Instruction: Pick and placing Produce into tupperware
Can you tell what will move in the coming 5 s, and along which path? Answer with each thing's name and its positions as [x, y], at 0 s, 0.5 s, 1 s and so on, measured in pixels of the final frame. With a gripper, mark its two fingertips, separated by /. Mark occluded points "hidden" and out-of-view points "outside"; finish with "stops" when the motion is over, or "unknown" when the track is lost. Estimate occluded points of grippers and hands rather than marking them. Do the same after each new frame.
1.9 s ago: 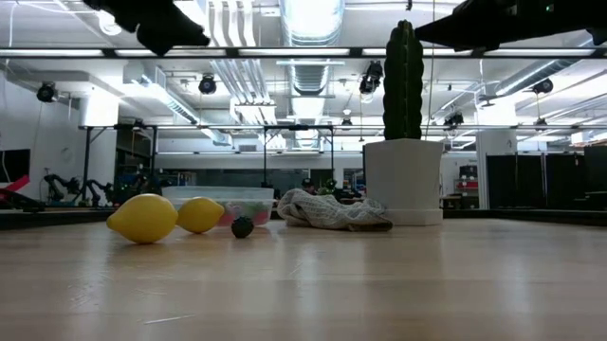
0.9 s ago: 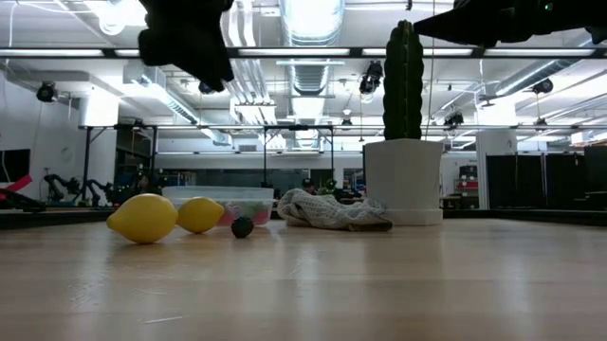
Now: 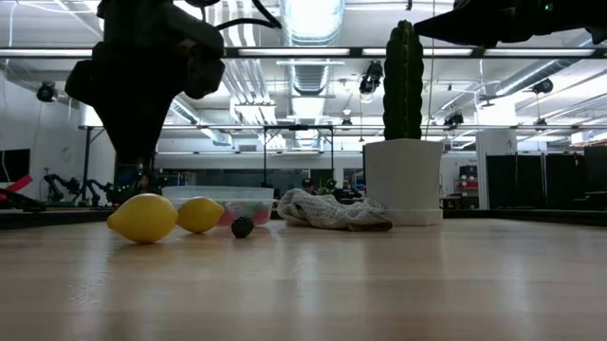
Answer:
large yellow lemon: [143, 219] [143, 219] [143, 219] [143, 219] [143, 219] [141, 216] [146, 194] [177, 157] [213, 158] [209, 179] [201, 192]
robot's left gripper: [133, 159]/[145, 154] [123, 175]/[144, 169] [125, 205]/[151, 208] [137, 216]/[164, 219] [136, 225]/[163, 229] [139, 226]/[156, 229] [143, 204]/[159, 203] [181, 157]/[194, 155] [216, 157]/[226, 157] [207, 179]/[215, 182] [199, 190]/[208, 194]
robot's right gripper: [411, 31]/[411, 31] [412, 31]/[411, 31] [412, 32]/[412, 32] [412, 32]/[412, 32] [412, 33]/[412, 33] [412, 35]/[412, 35] [412, 35]/[412, 35] [412, 36]/[412, 36] [412, 37]/[412, 37] [413, 42]/[413, 42] [414, 46]/[414, 46]

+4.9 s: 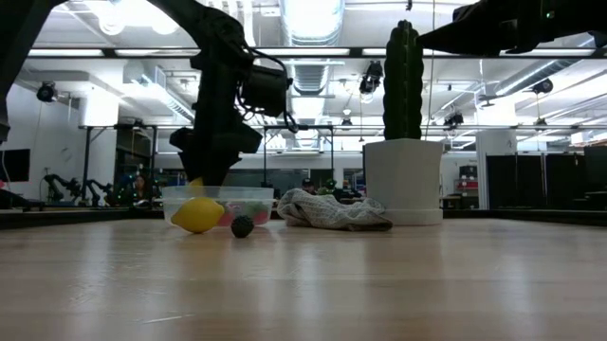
large yellow lemon: [202, 189] [196, 205] [193, 207] [190, 209] stops
yellow lemon: [198, 215] [198, 215] [198, 215] [198, 215] [198, 215] [198, 215] [187, 215] [170, 216] [152, 217] [131, 217] [138, 216]
robot's left gripper: [199, 190]/[208, 194] [197, 199]/[207, 202] [204, 188]/[217, 190] [215, 156]/[226, 156] [213, 144]/[207, 145] [207, 163]/[194, 173] [212, 185]/[193, 198] [210, 192]/[189, 206] [183, 192]/[161, 204] [161, 217]/[136, 230] [154, 211]/[127, 223]

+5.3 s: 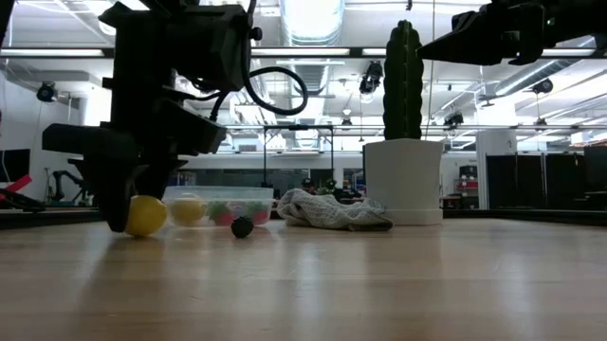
yellow lemon: [142, 216] [138, 216] [135, 209] [194, 157] [219, 161] [210, 179] [203, 193] [203, 193] [204, 194] [205, 199] [205, 203]
robot's left gripper: [152, 211]/[125, 223] [159, 215]/[137, 226] [154, 209]/[136, 218] [209, 158]/[195, 164] [228, 159]/[219, 164] [215, 179]/[206, 182] [208, 189]/[199, 194] [209, 189]/[200, 194] [211, 189]/[202, 194] [207, 187]/[195, 194] [223, 160]/[207, 169]

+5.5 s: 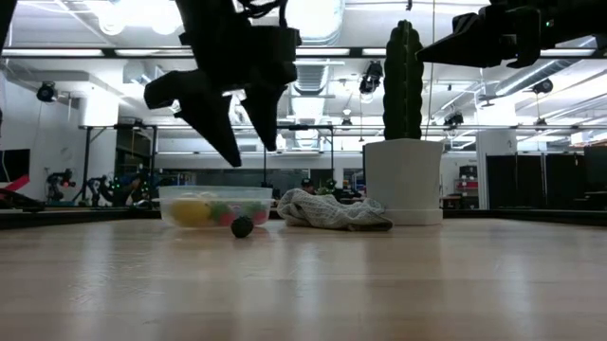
blackberry: [242, 226] [242, 226] [242, 226] [242, 226] [242, 226] [242, 226] [242, 226] [242, 226] [241, 226] [254, 219] [270, 201]
robot's left gripper: [268, 143]/[237, 159] [254, 172]/[213, 190] [254, 188]/[212, 207] [263, 209]/[219, 229] [262, 218]/[218, 233] [264, 218]/[225, 231] [266, 219]/[225, 232] [265, 221]/[224, 233] [250, 227]/[235, 231] [256, 222]/[245, 226] [276, 195]/[266, 200]

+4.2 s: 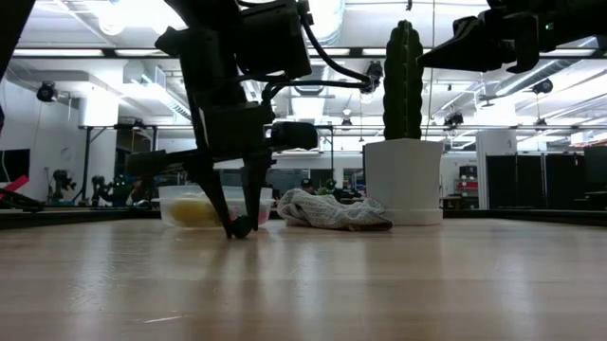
blackberry: [241, 226] [263, 214] [271, 188] [255, 151] [210, 161] [188, 183] [181, 203] hidden hidden hidden hidden
robot's left gripper: [251, 227]/[239, 230] [270, 208]/[259, 213] [285, 177]/[276, 182] [255, 144]/[248, 149] [216, 158]/[210, 162] [191, 179]/[185, 183] [195, 177]/[181, 185] [257, 120]/[253, 126] outside outside [143, 10]/[143, 10]
robot's right gripper: [416, 64]/[415, 64] [415, 64]/[415, 64] [415, 64]/[415, 64] [415, 64]/[415, 64] [415, 64]/[415, 64] [416, 65]/[416, 65] [416, 65]/[416, 65] [416, 65]/[416, 65] [407, 21]/[407, 21] outside outside

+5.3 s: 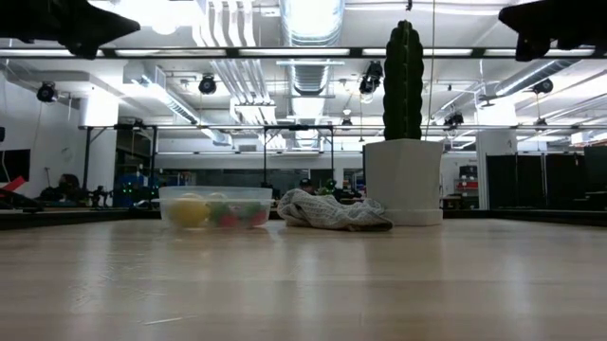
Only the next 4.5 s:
robot's left gripper: [139, 27]/[139, 27] [142, 36]/[142, 36] [139, 39]/[139, 39] [140, 60]/[140, 60] [139, 83]/[139, 83] stops
robot's right gripper: [500, 15]/[500, 15] [475, 55]/[475, 55] [472, 90]/[472, 90] [471, 89]/[471, 89] [470, 91]/[470, 91] stops

